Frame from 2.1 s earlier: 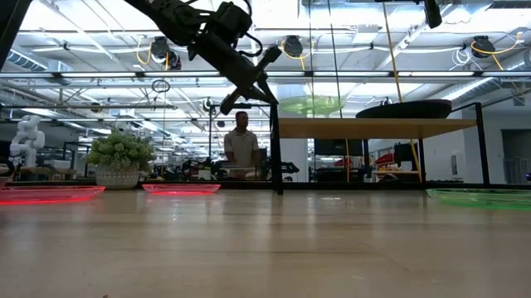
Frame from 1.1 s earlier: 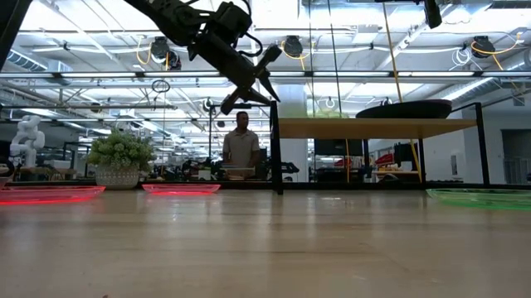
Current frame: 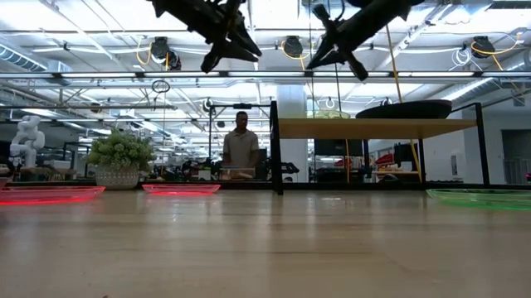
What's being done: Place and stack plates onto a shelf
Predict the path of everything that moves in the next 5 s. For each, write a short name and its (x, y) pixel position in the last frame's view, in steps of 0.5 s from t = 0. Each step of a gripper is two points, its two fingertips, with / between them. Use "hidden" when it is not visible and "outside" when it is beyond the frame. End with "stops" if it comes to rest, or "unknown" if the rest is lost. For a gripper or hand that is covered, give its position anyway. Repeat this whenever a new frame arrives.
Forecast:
robot's left gripper: (258, 61)/(261, 55) (259, 58)/(262, 53) (257, 62)/(260, 57) (256, 63)/(259, 59) (255, 65)/(258, 60) (211, 109)/(215, 106) (185, 141)/(190, 138) (184, 128)/(190, 125) (154, 125)/(170, 120) (146, 155)/(166, 149) (131, 159)/(155, 151)
robot's right gripper: (311, 66)/(311, 66) (313, 95)/(313, 95) (321, 115)/(321, 115) (330, 123)/(330, 123) (326, 121)/(326, 121) (323, 73)/(323, 73) (333, 18)/(333, 18) (352, 17)/(352, 17) (359, 12)/(359, 12) stops

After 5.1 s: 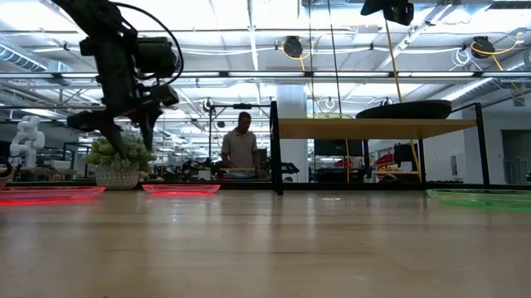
translucent pink plate: (181, 189) (181, 189) (181, 189) (181, 189) (181, 189) (181, 189) (187, 183) (216, 150) (231, 122) (247, 75) (261, 37)
robot's left gripper: (125, 158)/(149, 150) (136, 174)/(159, 166) (133, 193)/(156, 184) (141, 192)/(161, 181) (142, 193)/(162, 183) (145, 194)/(153, 190) (149, 191)/(150, 191) (190, 160)/(190, 160) (206, 136)/(206, 136) (225, 94)/(225, 94) (241, 57)/(241, 57)
robot's right gripper: (364, 14)/(364, 14) (363, 12)/(363, 12) (363, 5)/(363, 5) (362, 5)/(362, 5) (360, 4)/(360, 4) (360, 4)/(360, 4) (360, 4)/(360, 4) (360, 4)/(360, 4) outside stops

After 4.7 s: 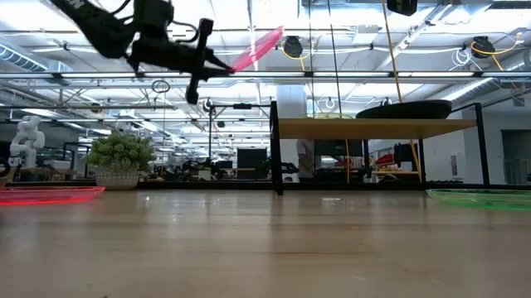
translucent pink plate: (256, 50) (265, 26) (282, 19) (297, 43) (312, 67) (316, 59) (315, 69) (313, 85) (316, 97) (317, 112) (318, 116)
robot's left gripper: (236, 71)/(236, 71) (242, 44)/(242, 44) (259, 38)/(259, 38) (284, 54)/(284, 54) (283, 77)/(283, 77) (294, 60)/(294, 60) (285, 80)/(285, 80) (283, 92)/(283, 92) (288, 94)/(288, 94) (285, 105)/(287, 103) (282, 109)/(285, 107)

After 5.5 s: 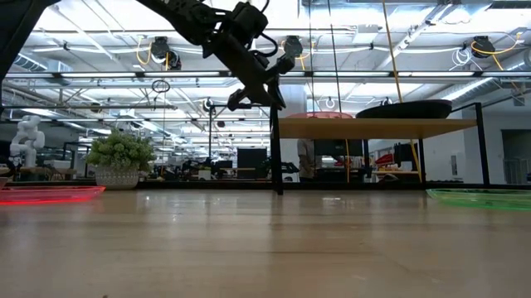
robot's left gripper: (283, 108)/(286, 106) (280, 97)/(290, 89) (236, 76)/(246, 68) (183, 77)/(183, 69) (118, 135)/(110, 133) (126, 141)/(124, 139) (120, 139)/(109, 134) (103, 166)/(88, 162) (109, 182)/(93, 180) (109, 193)/(93, 193) (107, 197)/(97, 196)
robot's right gripper: outside outside outside (386, 0)/(386, 0) outside outside outside outside outside stops

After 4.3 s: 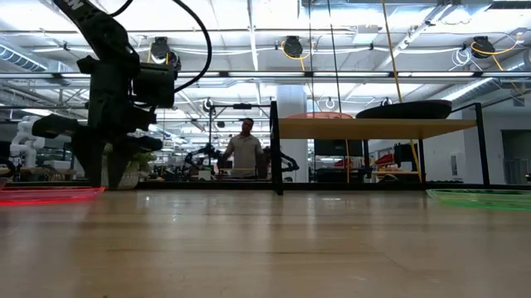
translucent pink plate: (45, 195) (49, 194) (53, 193) (56, 193) (91, 181) (149, 143) (202, 96) (254, 55) (279, 35) (290, 21) (288, 10)
robot's left gripper: (112, 190)/(96, 189) (109, 195)/(93, 194) (104, 196)/(99, 196) (116, 184)/(113, 184) (136, 161)/(136, 161) (168, 124)/(168, 124) (200, 87)/(200, 87) (233, 59)/(233, 59) (251, 43)/(251, 43) (255, 38)/(255, 38) (261, 20)/(261, 20)
robot's right gripper: outside outside outside outside outside outside outside outside outside outside (386, 1)/(386, 1)

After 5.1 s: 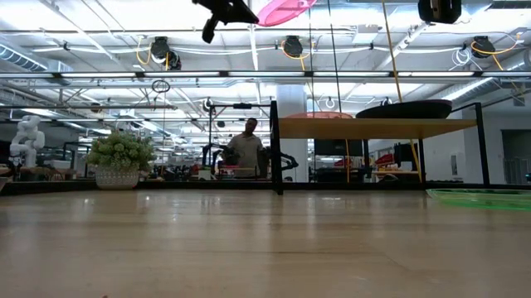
translucent pink plate: (287, 7) (302, 38) (312, 65) (314, 78) (313, 85) (318, 99) (317, 100) (320, 115) stops
robot's left gripper: (259, 21)/(259, 21) (270, 47)/(270, 47) (283, 72)/(283, 72) (284, 86)/(284, 86) (282, 98)/(282, 98) (286, 102)/(286, 102) (284, 105)/(285, 105) (282, 106)/(287, 103) (296, 84)/(300, 79) (276, 52)/(279, 45) (241, 30)/(243, 19)
robot's right gripper: (386, 1)/(386, 1) (386, 1)/(386, 1) (386, 1)/(386, 1) (386, 1)/(386, 1) (386, 0)/(386, 0) outside outside outside (387, 1)/(387, 1) outside (504, 58)/(503, 62)

